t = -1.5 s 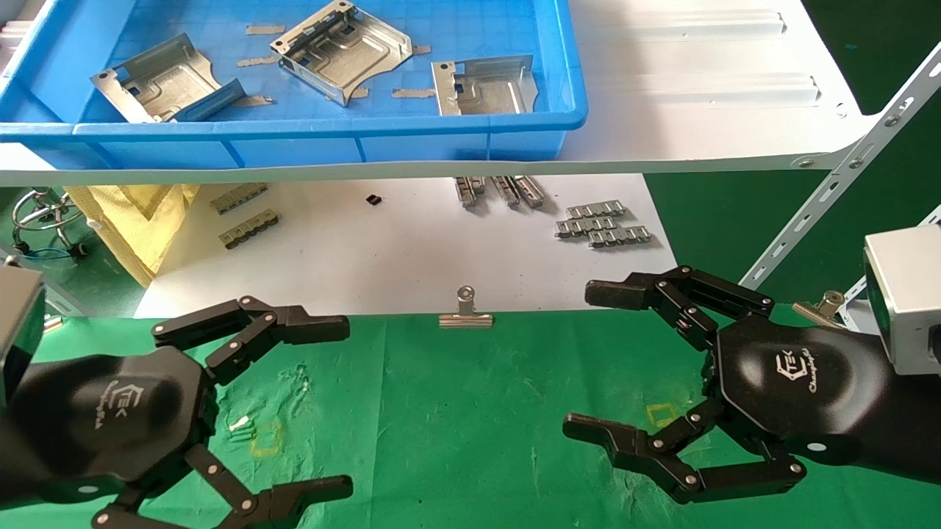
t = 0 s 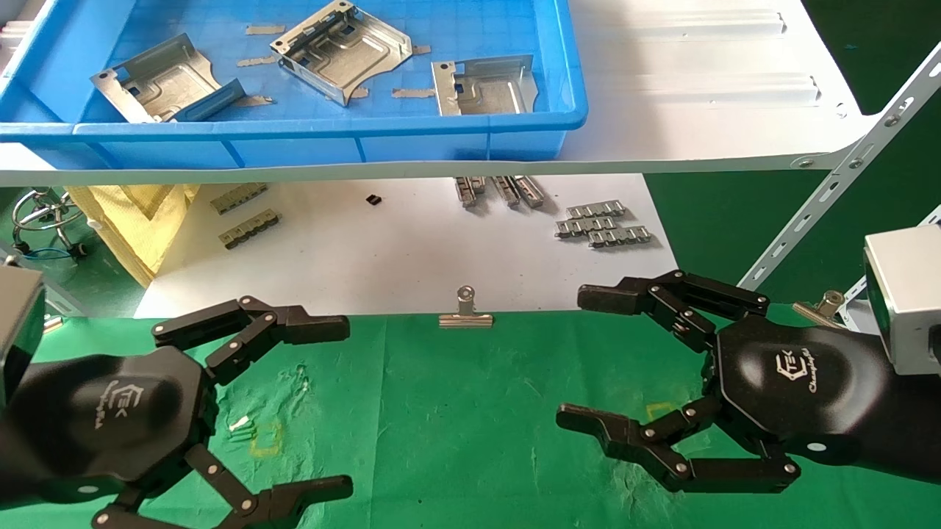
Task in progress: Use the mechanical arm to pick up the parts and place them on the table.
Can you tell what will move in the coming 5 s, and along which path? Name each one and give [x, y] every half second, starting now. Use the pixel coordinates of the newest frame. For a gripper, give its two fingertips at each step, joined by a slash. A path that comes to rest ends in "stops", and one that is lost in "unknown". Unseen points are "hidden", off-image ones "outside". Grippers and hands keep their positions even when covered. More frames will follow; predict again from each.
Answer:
silver metal bracket: [343, 51] [343, 51] [343, 51] [343, 51] [343, 51] [343, 51] [343, 51] [346, 53] [351, 33] [348, 37] [331, 168]
robot's left gripper: [316, 497]/[322, 364] [316, 497]/[322, 364] [316, 497]/[322, 364] [330, 352]/[319, 236] [370, 48]/outside [354, 33]/outside [343, 52]/[298, 15] [338, 56]/[310, 32] [327, 28]/[317, 19] outside [296, 151]/[292, 137]
robot's right gripper: [524, 417]/[541, 302] [514, 391]/[526, 318] [511, 365]/[515, 339] stops

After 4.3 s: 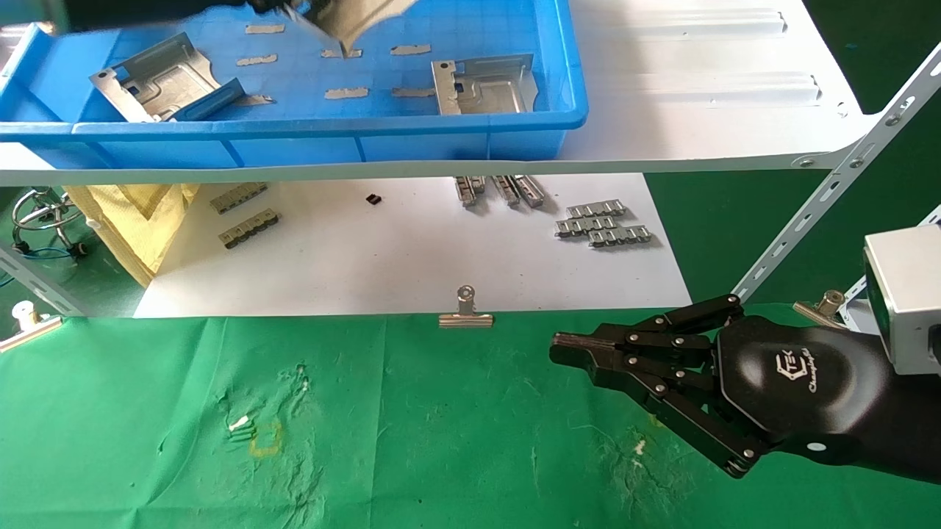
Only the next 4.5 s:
silver metal bracket: [350, 0] [344, 93] [298, 337] [269, 424] [261, 434] stops
robot's left gripper: outside [313, 58]/[308, 44] [287, 316]/[287, 304] [261, 411]/[263, 400] [267, 403]/[269, 390] [279, 357]/[273, 328] [279, 358]/[264, 310] [289, 360]/[273, 298] [301, 367]/[287, 295] [309, 399]/[302, 309]
robot's right gripper: [511, 355]/[512, 348] [511, 357]/[513, 346] [511, 375]/[519, 330] [519, 406]/[534, 309] [527, 423]/[544, 299] stops

